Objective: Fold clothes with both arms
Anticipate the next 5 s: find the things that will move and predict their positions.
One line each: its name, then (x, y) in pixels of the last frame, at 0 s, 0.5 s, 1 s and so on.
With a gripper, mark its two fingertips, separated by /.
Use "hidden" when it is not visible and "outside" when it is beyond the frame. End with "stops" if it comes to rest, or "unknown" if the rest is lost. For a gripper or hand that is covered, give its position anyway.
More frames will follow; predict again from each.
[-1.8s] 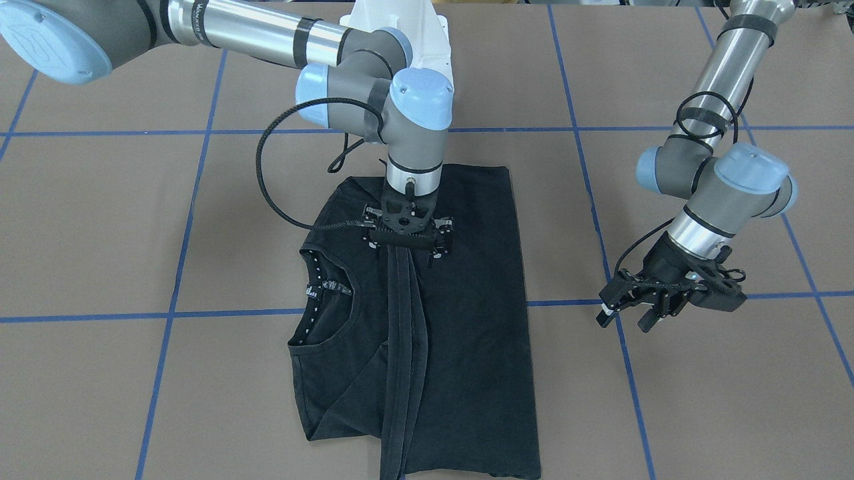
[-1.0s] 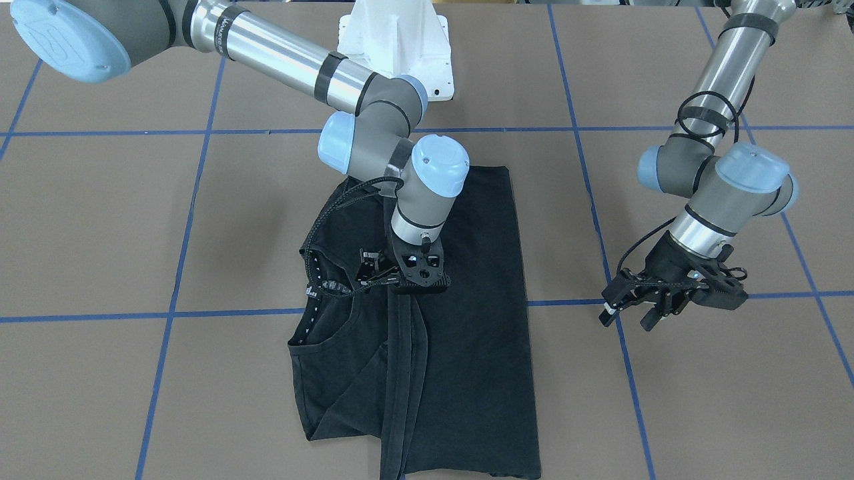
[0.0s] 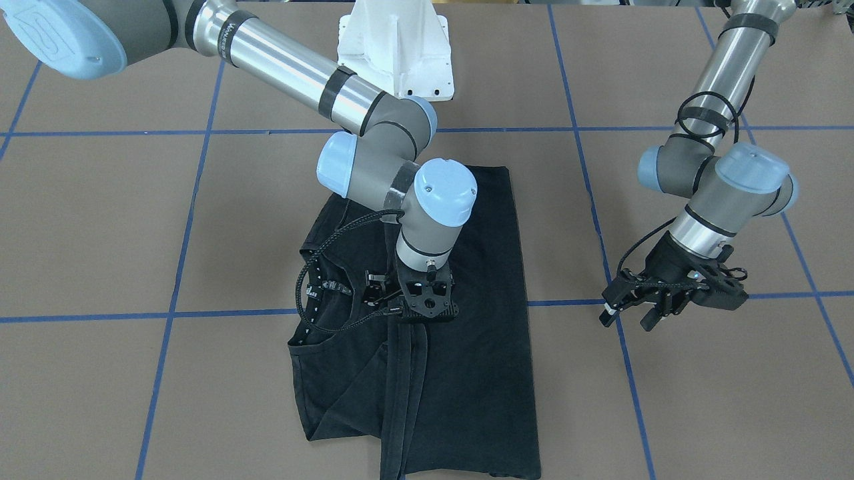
black T-shirt: (424, 325) (424, 325) (424, 325) (413, 323) (398, 320) (388, 317) stops
robot's left gripper: (641, 329)/(603, 324) (644, 327)/(607, 322) (644, 326)/(606, 321) (643, 323)/(605, 318) (644, 320)/(606, 315) (643, 319)/(605, 313) (635, 312)/(597, 304) (636, 310)/(599, 303) stops
robot's right gripper: (421, 308)/(375, 310) (423, 312)/(377, 313) (409, 319)/(365, 320) (369, 318)/(324, 320) (287, 290)/(239, 294) (272, 263)/(221, 266) (350, 241)/(307, 225) (372, 195)/(344, 174) (366, 184)/(344, 161) (369, 188)/(348, 167) (368, 189)/(348, 168)

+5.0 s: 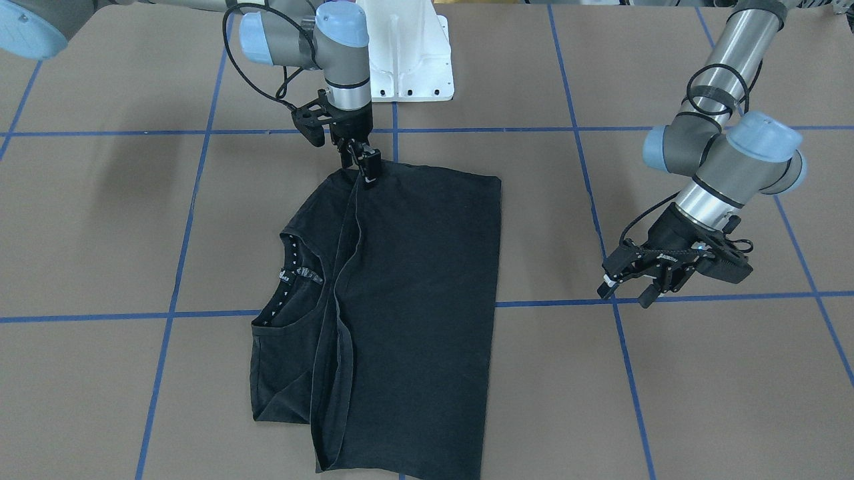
black T-shirt: (388, 317) (388, 317) (385, 314) (382, 311) (378, 307) (373, 299) (367, 291) stops
robot's left gripper: (639, 306)/(601, 297) (638, 305)/(601, 297) (638, 305)/(600, 296) (635, 303)/(598, 294) (585, 245)/(557, 238) (516, 168)/(494, 164) (479, 144)/(457, 145) (460, 137)/(439, 139) (454, 138)/(438, 139) stops
robot's right gripper: (368, 189)/(348, 168) (366, 187)/(351, 172) (364, 182)/(356, 175) (362, 175)/(362, 175) (340, 163)/(339, 162) (329, 159)/(329, 159) (315, 158)/(315, 157) (309, 154)/(308, 153) stops

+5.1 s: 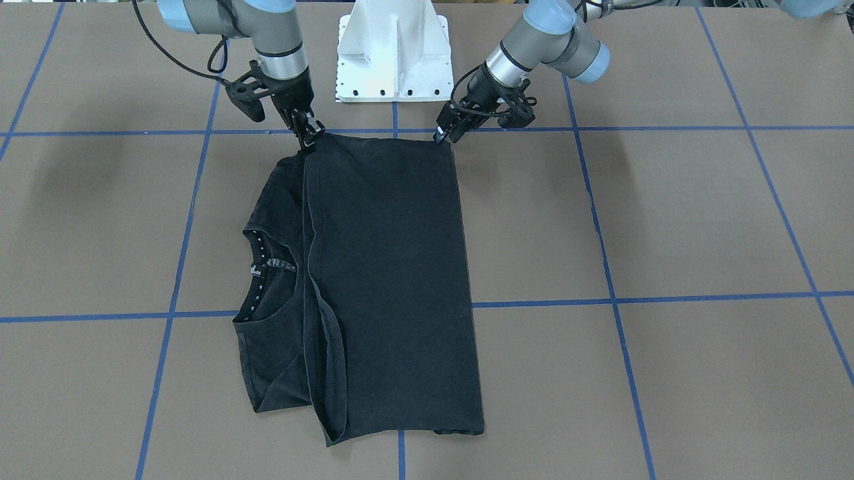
black T-shirt: (364, 287) (364, 287) (364, 287) (363, 279) (359, 265) (358, 268) (358, 284) (358, 300) (356, 306) (354, 310) (353, 314)
robot's left gripper: (450, 141)/(435, 142) (451, 144)/(437, 145) (447, 146)/(437, 146) (439, 144)/(439, 144) (435, 122)/(435, 122) (432, 95)/(431, 95) (440, 139)/(440, 139) (462, 234)/(461, 234) (465, 291)/(464, 292) (493, 369)/(479, 374) (524, 379)/(482, 393)
robot's right gripper: (309, 153)/(309, 152) (309, 153)/(309, 152) (309, 153)/(308, 152) (308, 153)/(308, 152) (301, 144)/(300, 143) (286, 116)/(285, 116) (273, 169)/(273, 168) (272, 249)/(271, 248) (270, 290)/(269, 289) (282, 379)/(273, 371) (292, 427)/(252, 390)

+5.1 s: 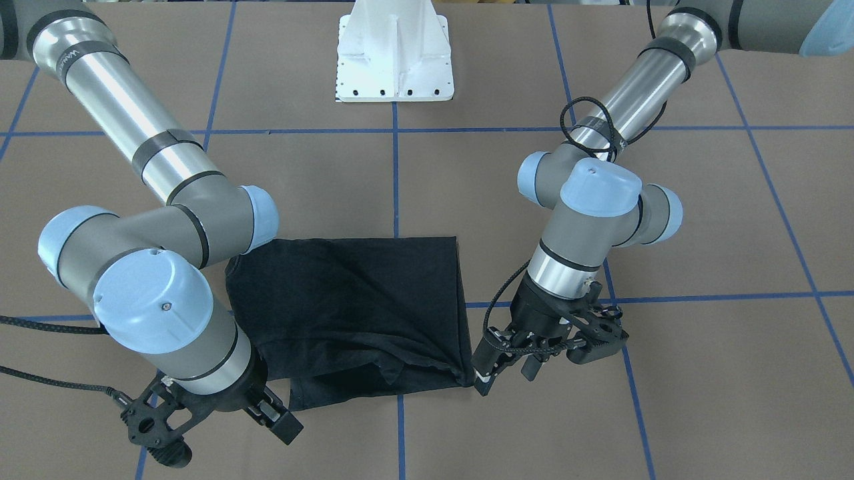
robot's left gripper: (526, 378)/(483, 391) (602, 347)/(552, 342) (790, 290)/(733, 272) outside outside outside stops
robot's right gripper: (288, 430)/(246, 391) (181, 398)/(129, 376) (5, 307)/outside outside outside outside outside outside outside outside outside

